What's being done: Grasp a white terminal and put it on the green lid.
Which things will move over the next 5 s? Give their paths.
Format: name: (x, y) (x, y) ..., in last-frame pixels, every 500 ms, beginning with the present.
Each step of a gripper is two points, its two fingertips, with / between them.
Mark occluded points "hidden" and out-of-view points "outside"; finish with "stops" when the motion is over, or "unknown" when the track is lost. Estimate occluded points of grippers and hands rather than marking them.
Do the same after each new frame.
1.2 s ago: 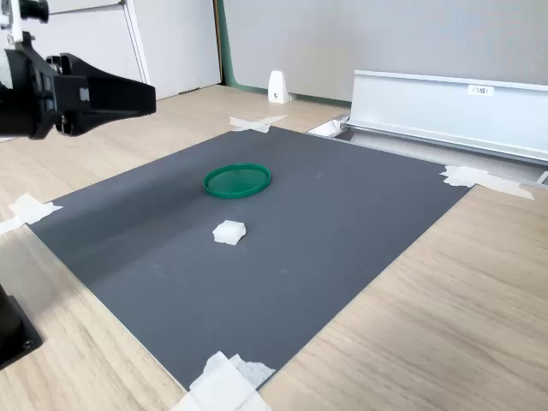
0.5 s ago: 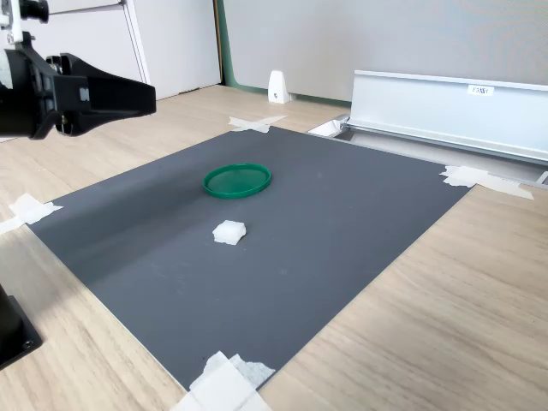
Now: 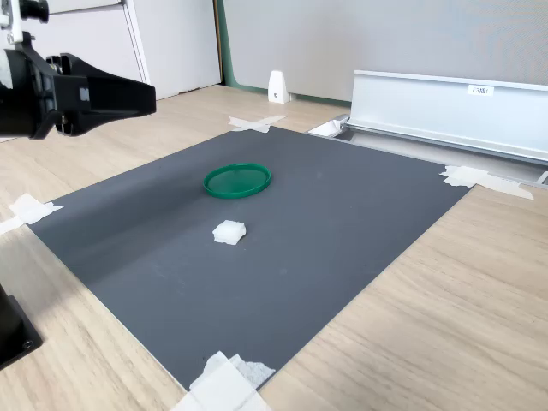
white terminal: (230, 232) (230, 232) (230, 232) (230, 232) (230, 232) (230, 232) (230, 232) (230, 232) (227, 221) (222, 167) (229, 153)
gripper: (145, 98)/(145, 98) (143, 88)/(143, 88) (128, 104)/(128, 104) (151, 142)/(152, 142) (135, 163)/(176, 173) (149, 170)/(205, 182) (191, 196)/(251, 212) (200, 219)/(255, 236) (215, 225)/(242, 233) (212, 146)/(238, 150) (222, 160)/(246, 161)

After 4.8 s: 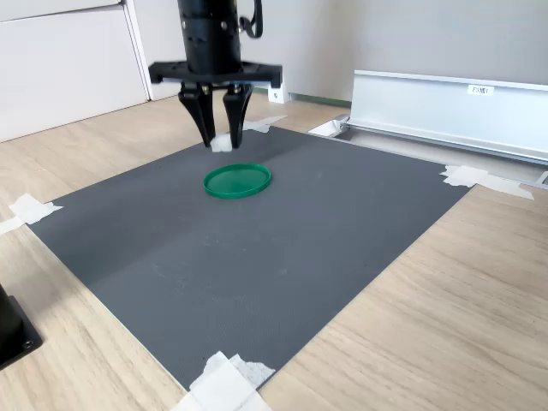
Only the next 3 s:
white terminal: (223, 142) (239, 169) (246, 175) stops
gripper: (211, 139)/(236, 141) (227, 165)/(251, 166) (217, 162)/(269, 162) (250, 60)/(253, 60) (171, 29)/(171, 29) (145, 87)/(145, 87) (145, 88)/(145, 88)

